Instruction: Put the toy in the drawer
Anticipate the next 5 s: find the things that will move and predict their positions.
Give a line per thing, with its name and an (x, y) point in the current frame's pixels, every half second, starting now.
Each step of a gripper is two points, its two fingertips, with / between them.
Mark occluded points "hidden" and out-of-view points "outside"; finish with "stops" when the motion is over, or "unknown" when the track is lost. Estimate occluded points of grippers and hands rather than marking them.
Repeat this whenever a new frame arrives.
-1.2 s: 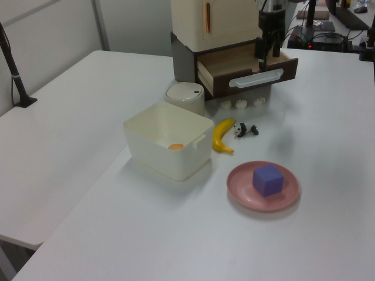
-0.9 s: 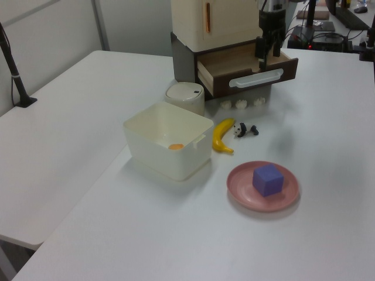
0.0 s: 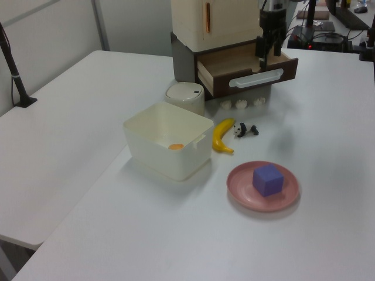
black and white panda toy: (246, 130) (246, 130) (246, 130) (246, 130) (246, 130) (246, 130) (246, 130) (246, 130) (246, 130) (246, 129) (257, 103)
gripper: (276, 56)/(263, 67) (276, 56)/(263, 67) (277, 59)/(264, 70) (276, 59)/(263, 70) (276, 63)/(265, 74) (271, 78)/(271, 92) (261, 92)/(264, 106) (253, 108)/(256, 123) (249, 122)/(250, 133) (249, 122)/(250, 129) (266, 99)/(268, 104)

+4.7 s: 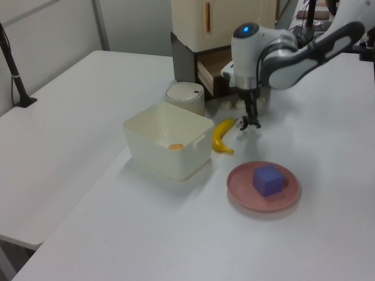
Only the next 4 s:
black and white panda toy: (248, 123) (265, 85) (260, 62) (241, 47) (231, 45) (250, 61) (259, 63) (261, 62) (262, 62)
gripper: (251, 116)/(252, 123) (274, 78)/(276, 82) (263, 60)/(263, 64) (248, 43)/(245, 47) (237, 43)/(233, 48) (237, 49)/(233, 59) (250, 43)/(241, 56) (262, 46)/(248, 56) (269, 42)/(255, 51)

